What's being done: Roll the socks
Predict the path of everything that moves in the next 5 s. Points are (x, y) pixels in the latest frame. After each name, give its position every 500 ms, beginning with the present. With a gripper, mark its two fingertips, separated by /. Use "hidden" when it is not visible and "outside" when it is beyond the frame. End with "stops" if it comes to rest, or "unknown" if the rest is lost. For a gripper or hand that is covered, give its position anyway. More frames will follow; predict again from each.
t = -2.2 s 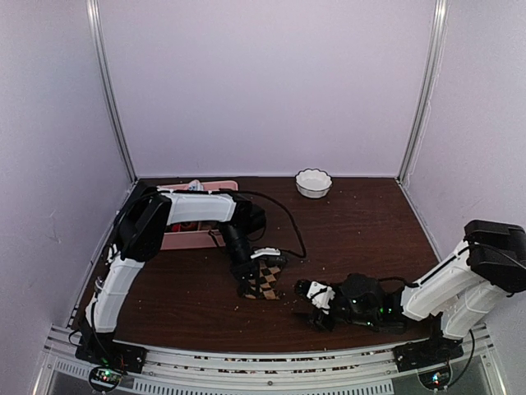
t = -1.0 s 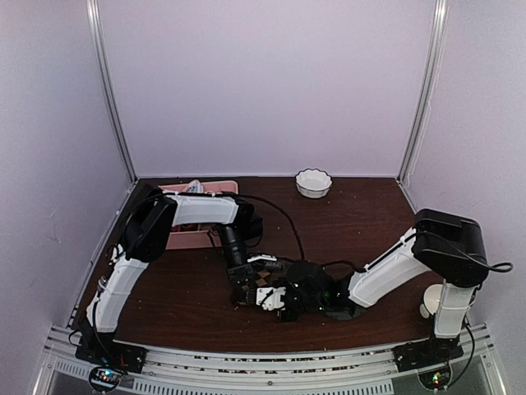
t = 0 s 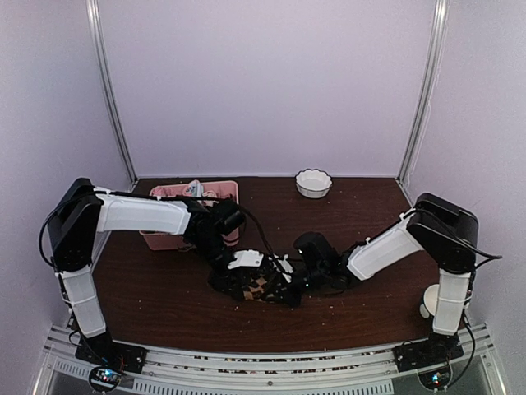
robot's left gripper: (249, 284)/(243, 299) (249, 294)/(246, 301) (252, 292)/(251, 295) (250, 296)/(250, 297) (250, 296)/(250, 297) (250, 296)/(250, 297) (249, 296)/(249, 298) (239, 283)/(237, 292) (239, 273)/(235, 289) (240, 271)/(234, 297) (248, 277)/(239, 303)
robot's right gripper: (263, 299)/(264, 298) (261, 298)/(262, 297) (266, 299)/(268, 297) (280, 306)/(292, 289) (311, 282)/(337, 269) (273, 310)/(279, 290) (260, 296)/(260, 290) (257, 290)/(257, 288) (257, 299)/(257, 297) stops

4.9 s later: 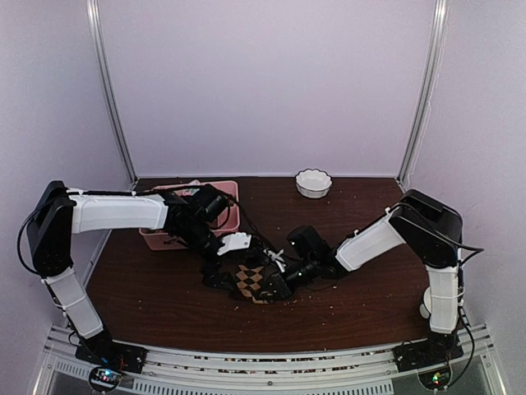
brown argyle socks: (251, 282) (254, 283) (256, 283) (258, 285) stops
robot's left gripper: (244, 262)/(238, 291) (246, 290)/(242, 305) (247, 292)/(246, 293) (248, 296)/(247, 297) (248, 297)/(248, 298) (250, 295)/(250, 296) (254, 297)/(254, 298) (255, 299)/(254, 300) (254, 299)/(254, 299) (254, 299)/(254, 299) (250, 295)/(247, 303)
robot's right gripper: (259, 297)/(260, 297) (258, 296)/(258, 295) (261, 292)/(265, 291) (267, 266)/(267, 266) (253, 272)/(253, 272) (272, 266)/(272, 266) (294, 274)/(294, 273) (318, 255)/(341, 252) (284, 304)/(290, 287) (261, 300)/(263, 284) (262, 297)/(262, 296)

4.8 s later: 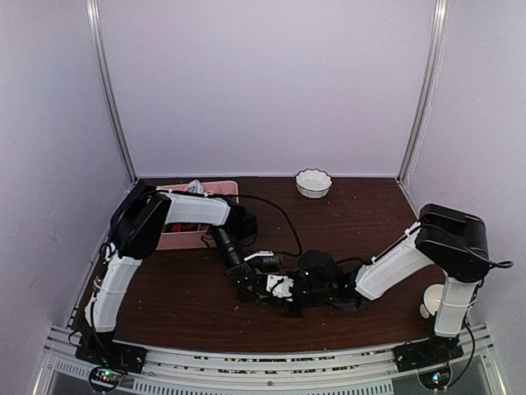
brown argyle socks: (261, 286) (260, 284) (259, 282) (259, 282) (259, 282) (262, 282) (264, 280) (266, 277) (269, 275) (267, 281) (265, 294)
robot's left gripper: (254, 299)/(254, 300) (235, 275)/(234, 298) (214, 231)/(225, 256) (249, 271)/(243, 299) (251, 291)/(245, 306) (254, 282)/(248, 299) (253, 286)/(249, 298) (258, 287)/(257, 289) (256, 286)/(256, 287) (254, 291)/(254, 292) (254, 308)/(254, 308)
robot's right gripper: (262, 298)/(263, 296) (263, 296)/(263, 294) (262, 295)/(262, 294) (264, 293)/(264, 293) (265, 294)/(265, 293) (265, 294)/(265, 293) (265, 293)/(265, 292) (272, 290)/(275, 287) (290, 284)/(308, 272) (315, 270)/(339, 264) (294, 321)/(303, 297)

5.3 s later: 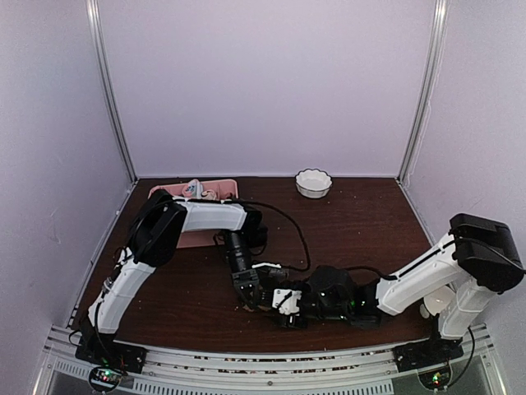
robot's left gripper: (253, 309)/(253, 309) (252, 309)/(252, 309) (248, 306)/(249, 309) (234, 244)/(240, 268) (251, 273)/(247, 295) (256, 282)/(250, 304) (257, 280)/(252, 298) (258, 289)/(257, 295) (261, 293)/(261, 293) (257, 294)/(257, 295) (249, 302)/(249, 302)
robot's right gripper: (264, 314)/(267, 292) (260, 313)/(260, 304) (259, 307)/(259, 305) (263, 303)/(263, 301) (266, 298)/(266, 297) (266, 296)/(266, 295) (267, 295)/(267, 294) (269, 292)/(270, 292) (279, 290)/(285, 281) (304, 288)/(322, 274) (295, 288)/(311, 269)

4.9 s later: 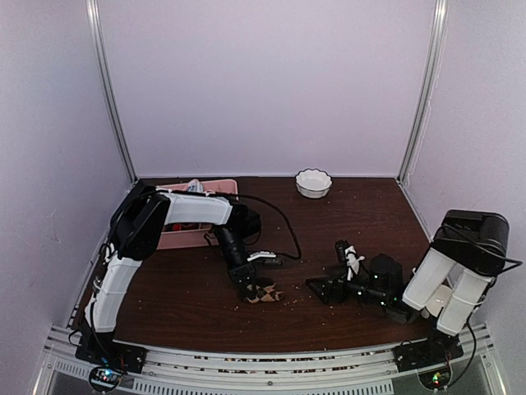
brown argyle socks: (261, 291) (257, 298) (255, 299) (254, 299) (247, 293) (248, 291) (255, 290) (258, 289) stops
robot's left gripper: (252, 299)/(252, 300) (246, 305)/(246, 305) (246, 305)/(246, 305) (245, 305)/(245, 306) (237, 274)/(238, 284) (235, 270)/(233, 282) (247, 291)/(243, 303) (250, 287)/(247, 297) (250, 282)/(249, 291) (247, 266)/(247, 290) (257, 282)/(256, 291)
robot's right gripper: (306, 281)/(324, 269) (275, 308)/(280, 292) (257, 311)/(258, 299) (258, 306)/(258, 298) (253, 304)/(254, 300) (257, 299)/(258, 296) (261, 295)/(261, 293) (262, 294)/(262, 293) (261, 293)/(262, 292) (261, 292)/(262, 291) (261, 288)/(262, 287)

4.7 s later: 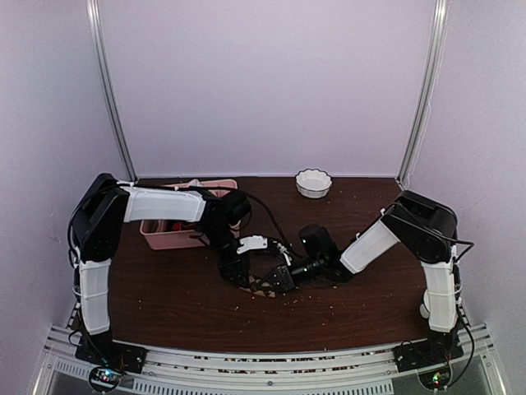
brown argyle socks: (257, 286) (256, 285) (257, 285) (258, 285) (258, 285) (257, 285) (255, 286) (254, 288) (255, 278) (240, 266) (234, 261)
robot's left gripper: (249, 270)/(248, 288) (256, 285)/(255, 290) (257, 285)/(257, 289) (257, 286)/(257, 288) (257, 287)/(257, 289) (256, 288)/(257, 289) (256, 290)/(256, 291) (257, 291)/(256, 292) (234, 246)/(232, 260) (196, 186)/(197, 216) (223, 213)/(214, 248)
robot's right gripper: (261, 290)/(262, 289) (261, 287)/(262, 287) (273, 288)/(279, 284) (302, 289)/(323, 277) (289, 299)/(310, 280) (265, 301)/(274, 276) (261, 293)/(263, 276) (265, 288)/(265, 285) (269, 276)/(270, 273) (251, 267)/(252, 265) (239, 256)/(240, 254)

